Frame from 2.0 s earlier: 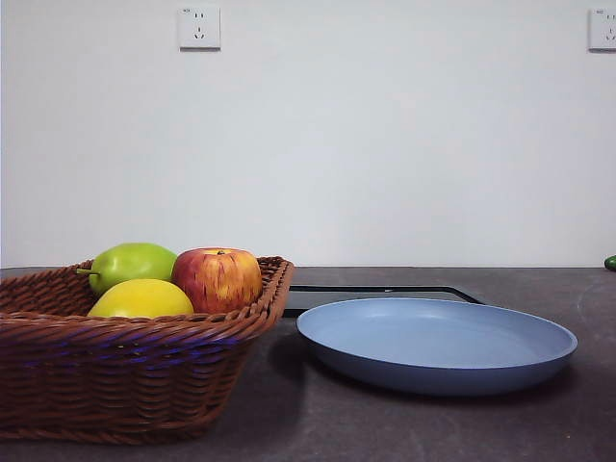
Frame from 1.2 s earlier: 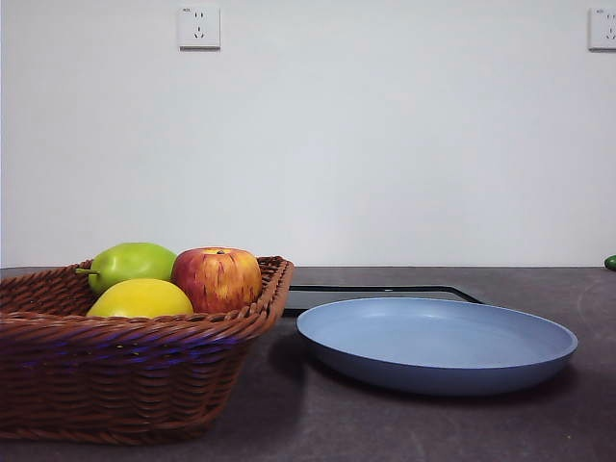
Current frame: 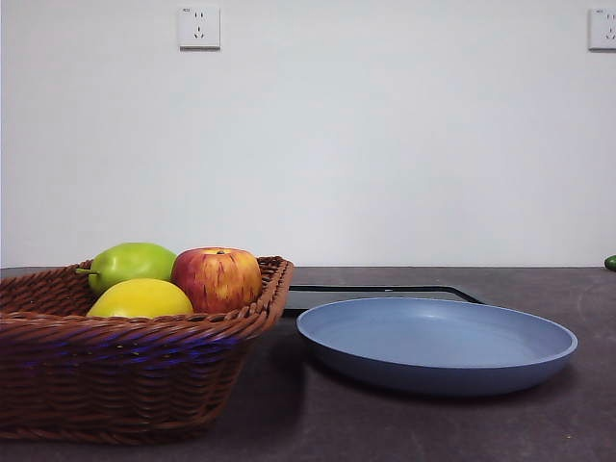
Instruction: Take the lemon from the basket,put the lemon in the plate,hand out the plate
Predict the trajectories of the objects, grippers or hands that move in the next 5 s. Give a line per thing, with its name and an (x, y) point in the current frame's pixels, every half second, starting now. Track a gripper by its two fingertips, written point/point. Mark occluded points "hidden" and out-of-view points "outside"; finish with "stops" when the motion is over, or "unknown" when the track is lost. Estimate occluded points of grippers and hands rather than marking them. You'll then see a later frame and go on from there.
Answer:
yellow lemon: (141, 314) (141, 314) (141, 314) (141, 314) (141, 314) (141, 314) (141, 314) (141, 314) (134, 315) (144, 315) (219, 84)
blue plate: (437, 346) (437, 346) (437, 346) (437, 346) (437, 346) (440, 342) (460, 223) (470, 164) (473, 168) (474, 168) (470, 187)
left gripper: outside (22, 74)/(39, 1) (48, 78)/(85, 26) (71, 67)/(106, 13) (71, 67)/(106, 13) (82, 65)/(117, 3) (74, 99)/(138, 37) (95, 270)/(184, 242) (86, 321)/(192, 317) (101, 319)/(183, 323) (171, 88)/(258, 77)
right gripper: outside outside (584, 154)/(614, 169) (530, 283)/(580, 300) (528, 332)/(575, 337) (539, 328)/(556, 329) (560, 210)/(572, 210) (578, 152)/(590, 153) (586, 156)/(597, 157) (586, 156)/(598, 157) (578, 173)/(589, 174)

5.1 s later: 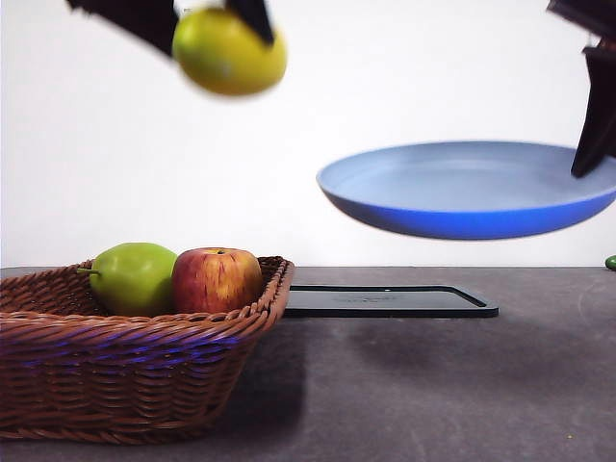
yellow lemon: (229, 51) (346, 70) (362, 164) (362, 170) (383, 214) (376, 240) (365, 275) (372, 275) stops
blue plate: (470, 190) (398, 196) (382, 202) (377, 202) (389, 227) (388, 247) (380, 283) (387, 287) stops
left gripper: (181, 56)/(269, 41) (298, 86)/(389, 60) (315, 164)/(407, 159) (315, 157)/(410, 145) (251, 49)/(323, 13) (239, 37)/(308, 3) (241, 37)/(309, 3) (236, 39)/(292, 14) (213, 42)/(222, 38) (118, 19)/(123, 14) (20, 21)/(27, 14)
right gripper: (577, 175)/(588, 176) (508, 193)/(520, 194) (495, 195)/(508, 196) (490, 194)/(503, 196) (481, 221)/(490, 222) (460, 244)/(468, 246) (447, 282)/(459, 288) (453, 252)/(478, 263) (483, 112)/(493, 117) (500, 5)/(501, 11) outside

